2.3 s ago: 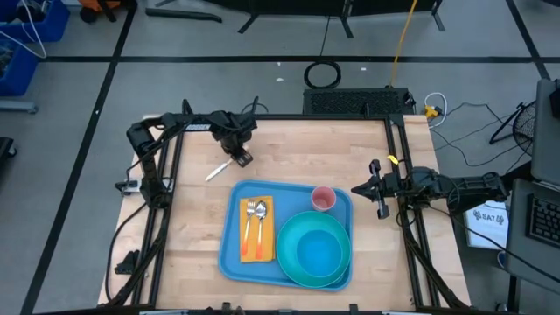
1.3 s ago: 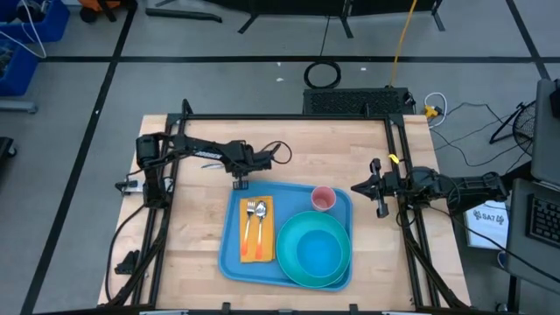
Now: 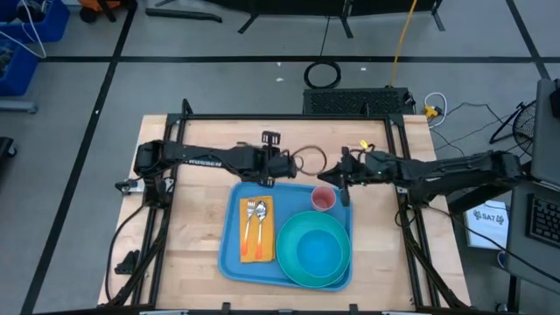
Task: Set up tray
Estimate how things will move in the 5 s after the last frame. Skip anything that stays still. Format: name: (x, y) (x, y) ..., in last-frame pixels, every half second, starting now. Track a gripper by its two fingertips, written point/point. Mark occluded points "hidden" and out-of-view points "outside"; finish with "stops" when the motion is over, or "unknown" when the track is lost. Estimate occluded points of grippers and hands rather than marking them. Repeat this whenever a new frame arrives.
knife with cream handle: (262, 155) (266, 167) (271, 179) (276, 191) (274, 190) (274, 189) (269, 187) (262, 185) (265, 180) (268, 176) (271, 171)
robot's left gripper: (275, 149)/(275, 152) (280, 165)/(280, 168) (282, 181)/(281, 185) (285, 195)/(283, 198) (283, 191)/(281, 194) (286, 192)/(284, 195) (283, 192)/(282, 195) (286, 185)/(285, 194) (288, 185)/(289, 197) (285, 178)/(289, 189) (264, 178)/(272, 187)
robot's right gripper: (318, 176)/(318, 176) (306, 186)/(305, 177) (304, 195)/(302, 190) (293, 194)/(293, 190) (290, 208)/(290, 204) (290, 209)/(289, 205) (289, 205)/(288, 204) (286, 205)/(285, 203) (303, 198)/(304, 196) (300, 207)/(300, 206) (290, 196)/(291, 194)

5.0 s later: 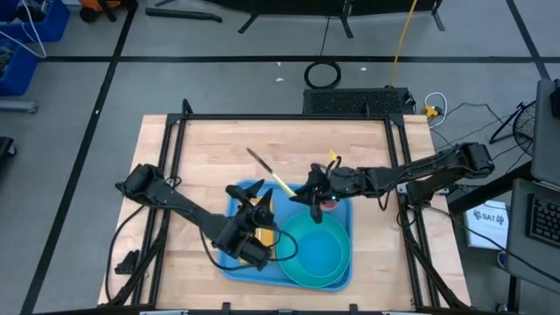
knife with cream handle: (271, 171) (286, 160) (289, 156) (307, 140) (326, 124) (314, 128) (311, 132) (311, 132) (310, 134) (305, 139) (300, 144)
robot's left gripper: (264, 178)/(272, 187) (257, 169)/(268, 177) (274, 164)/(276, 167) (306, 145)/(307, 146) (296, 131)/(296, 132) (300, 131)/(300, 134) (301, 111)/(301, 122) (311, 113)/(312, 124) (311, 115)/(312, 120) (310, 114)/(310, 114) (306, 107)/(306, 107)
robot's right gripper: (290, 196)/(291, 194) (297, 189)/(297, 188) (299, 186)/(299, 184) (325, 160)/(325, 158) (329, 156)/(329, 155) (315, 161)/(315, 160) (315, 163)/(315, 161) (315, 163)/(315, 161) (315, 162)/(315, 161) (316, 162)/(316, 159) (324, 167)/(325, 159)

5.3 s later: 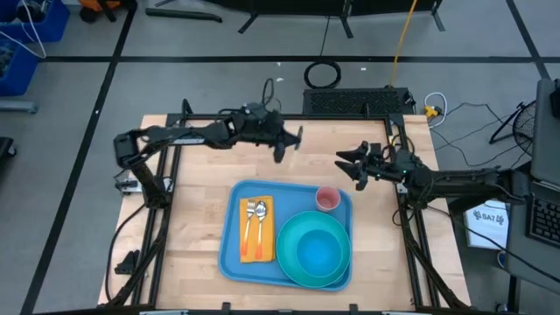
knife with cream handle: (297, 147) (279, 183) (265, 213) (266, 215) (267, 217) (268, 223) (267, 228) stops
robot's left gripper: (302, 137)/(302, 137) (273, 183)/(273, 183) (270, 203)/(270, 203) (270, 201)/(270, 201) (270, 205)/(270, 205) (273, 212)/(273, 212) (271, 216)/(271, 216) (269, 216)/(270, 217) (270, 214)/(272, 216) stops
robot's right gripper: (335, 161)/(335, 153) (343, 154)/(344, 147) stops

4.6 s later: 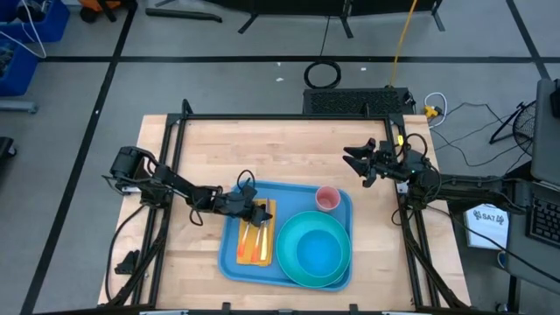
robot's left gripper: (270, 214)/(273, 217) (271, 213)/(276, 216) (271, 214)/(275, 217) (275, 215)/(279, 218) (269, 216)/(275, 220) (268, 218)/(274, 222) (271, 206)/(275, 211) (257, 180)/(258, 192) (233, 167)/(236, 178) (220, 164)/(224, 174) (212, 160)/(216, 170)
robot's right gripper: (344, 154)/(344, 148) (345, 154)/(345, 147) (345, 154)/(345, 147) (345, 154)/(345, 147) (345, 153)/(345, 147) (345, 154)/(345, 147) (345, 154)/(345, 148) (358, 157)/(356, 148) (377, 143)/(380, 135) (369, 146)/(372, 138) (364, 153)/(365, 145)

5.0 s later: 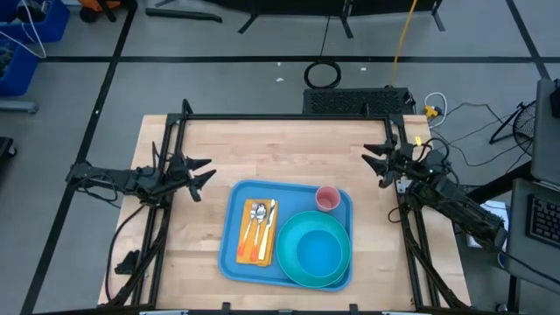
robot's left gripper: (212, 160)/(216, 170) (209, 160)/(214, 169) (210, 163)/(215, 173) (213, 165)/(217, 176) (220, 173)/(221, 185) stops
robot's right gripper: (364, 153)/(365, 145) (350, 167)/(352, 158) (349, 179)/(351, 169) stops

